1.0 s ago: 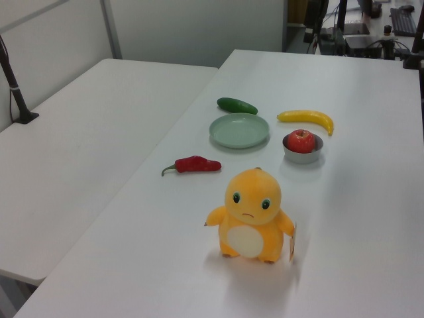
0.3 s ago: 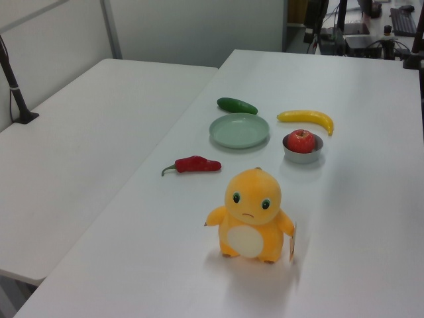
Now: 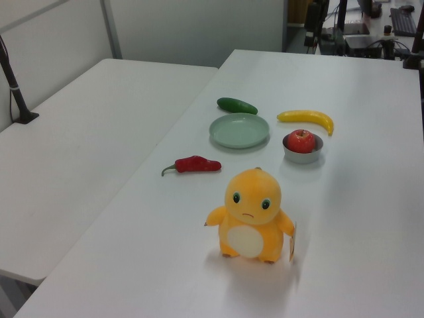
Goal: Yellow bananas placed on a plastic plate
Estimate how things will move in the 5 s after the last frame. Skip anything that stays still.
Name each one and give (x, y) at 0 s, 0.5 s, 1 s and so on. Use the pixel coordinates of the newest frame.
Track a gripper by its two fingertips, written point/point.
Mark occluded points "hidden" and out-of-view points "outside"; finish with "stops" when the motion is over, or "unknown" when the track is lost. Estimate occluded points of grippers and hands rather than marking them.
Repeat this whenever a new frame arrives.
yellow banana: (308, 118) (308, 118) (308, 118) (308, 118) (308, 118) (308, 118) (308, 118) (308, 118) (307, 116) (306, 105) (291, 79)
gripper: (316, 38)/(308, 47) (324, 51)/(317, 61) (332, 67)/(329, 77) (341, 82)/(338, 93) (342, 91)/(336, 102) (323, 93)/(314, 105) (317, 99)/(307, 111) (318, 107)/(309, 118) (315, 114)/(312, 118) (314, 104)/(310, 109) (300, 80)/(296, 83)

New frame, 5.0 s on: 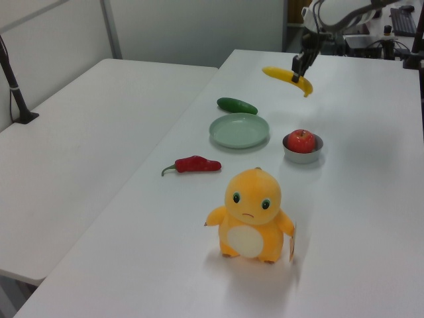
yellow banana: (290, 78) (273, 76) (255, 94) (243, 112) (240, 122) stops
gripper: (299, 79)/(295, 82) (283, 76)/(278, 77) (263, 99)/(258, 100) (251, 113)/(246, 115) (252, 116)/(243, 120) (253, 95)/(238, 99) (297, 71)/(283, 78) (343, 40)/(323, 50) (339, 33)/(322, 43) (327, 44)/(315, 55) (314, 45)/(308, 56)

